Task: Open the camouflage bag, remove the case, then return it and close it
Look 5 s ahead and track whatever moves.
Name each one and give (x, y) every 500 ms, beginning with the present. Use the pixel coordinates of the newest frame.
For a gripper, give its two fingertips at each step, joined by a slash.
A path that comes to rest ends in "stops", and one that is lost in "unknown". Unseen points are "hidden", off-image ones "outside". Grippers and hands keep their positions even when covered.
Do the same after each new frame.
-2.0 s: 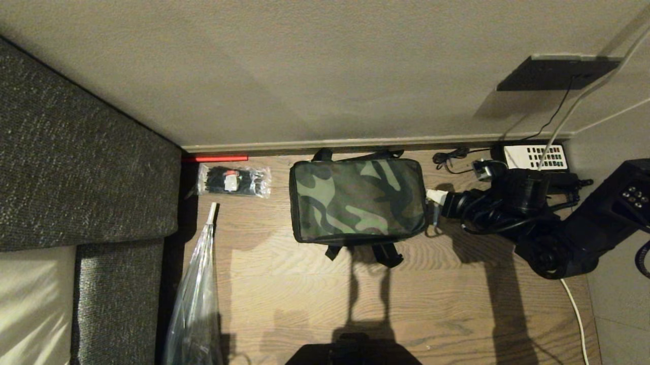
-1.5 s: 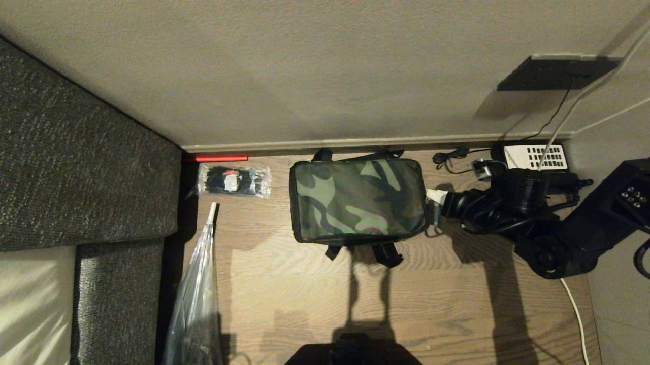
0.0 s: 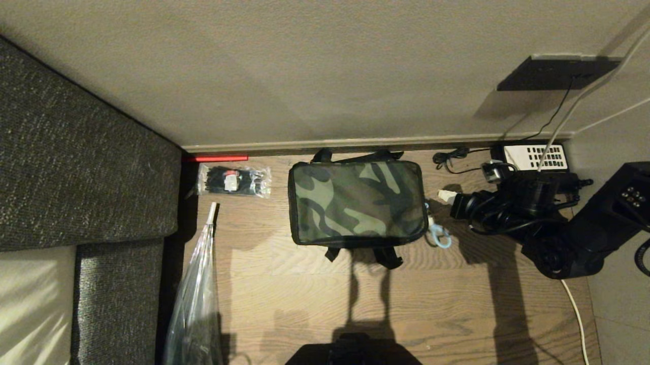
robot's right gripper: (438, 195)/(441, 195) (439, 195)/(440, 195) (439, 198)/(440, 198) (432, 204)/(445, 203) (427, 204)/(450, 203) (428, 201)/(451, 215) (428, 205)/(454, 222) (428, 205)/(455, 222) (429, 193)/(452, 215) (429, 185)/(450, 211) (421, 189)/(440, 219)

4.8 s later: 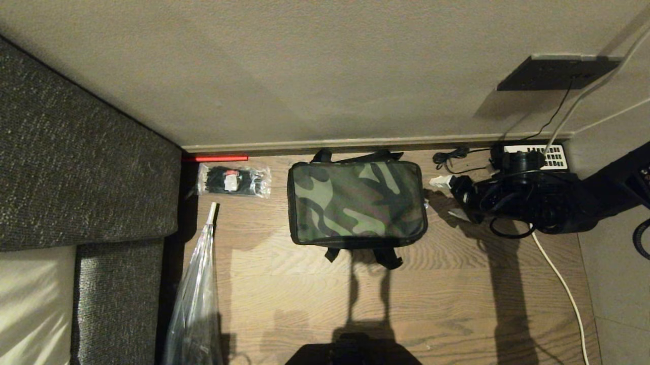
robot's right gripper: (429, 184)/(449, 211) (411, 196)/(428, 231) (409, 196)/(427, 230) (421, 192)/(440, 225) (421, 192)/(439, 226) (426, 186)/(435, 224) (423, 179)/(425, 219) (419, 179)/(420, 219) (416, 178)/(417, 219) (412, 180)/(415, 220) (410, 190)/(412, 214)

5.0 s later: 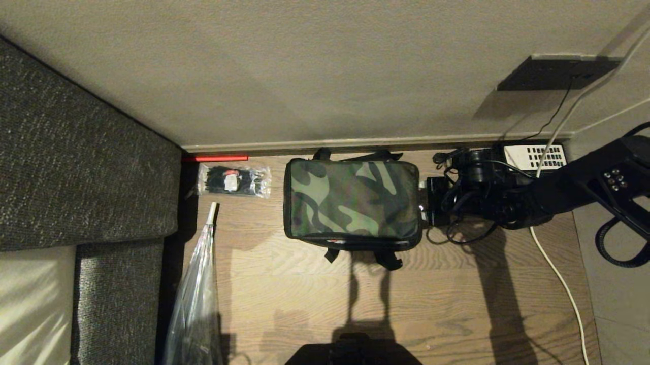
robot's right gripper: (410, 190)/(412, 214) (411, 202)/(411, 203) (412, 196)/(412, 196) (413, 187)/(413, 188) (415, 177)/(415, 178) (417, 170)/(417, 171) (417, 170)/(417, 171) (417, 170)/(417, 171) (424, 149)/(424, 149) stops

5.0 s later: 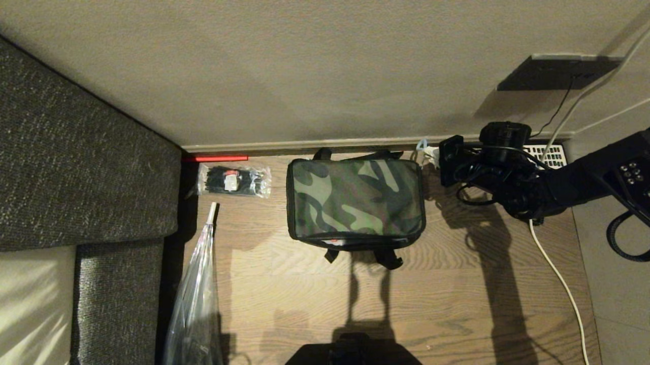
robot's right gripper: (423, 152)/(423, 153) (422, 142)/(425, 163) (417, 166)/(423, 186) (420, 176)/(421, 177) (437, 188)/(437, 189) (470, 213)/(470, 214) (473, 225)/(473, 225) (475, 255)/(476, 255) (446, 222)/(447, 222) (435, 219)/(436, 219) (432, 218)/(433, 218)

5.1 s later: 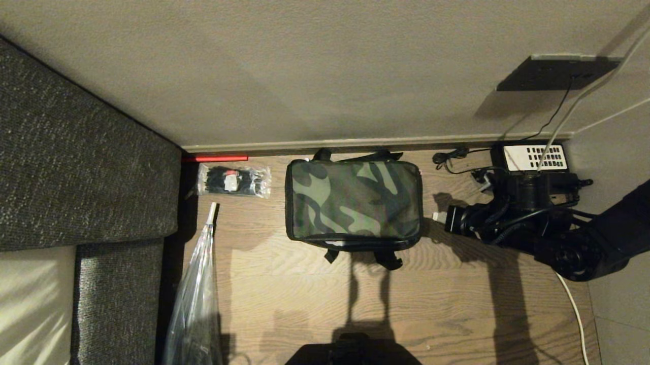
camouflage bag: (353, 205) (353, 205) (353, 205) (353, 205) (353, 205) (353, 204) (353, 204) (355, 203) (356, 201) (358, 196) (361, 184)
robot's right gripper: (432, 218)/(433, 218) (423, 217)/(441, 220) (419, 217)/(445, 222) (402, 211)/(427, 228) (393, 208)/(418, 227) (393, 195)/(415, 219) (395, 180)/(413, 209) (399, 164)/(415, 198) (406, 148)/(418, 185) (414, 121)/(424, 161) (429, 91)/(435, 134)

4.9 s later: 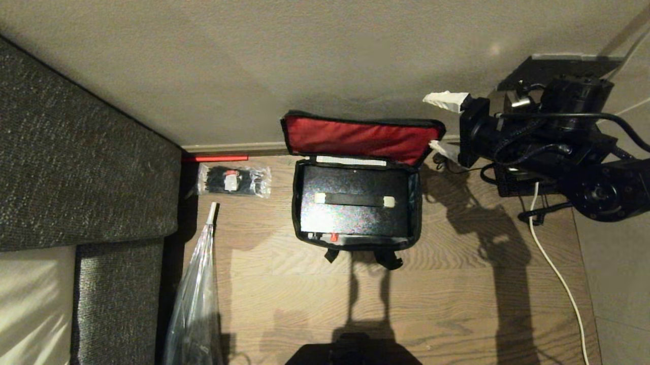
robot's right gripper: (423, 99)/(430, 142) (434, 84)/(440, 126) (432, 103)/(439, 136) (438, 133)/(438, 134) (453, 190)/(454, 191) (575, 286)/(576, 286) outside outside stops

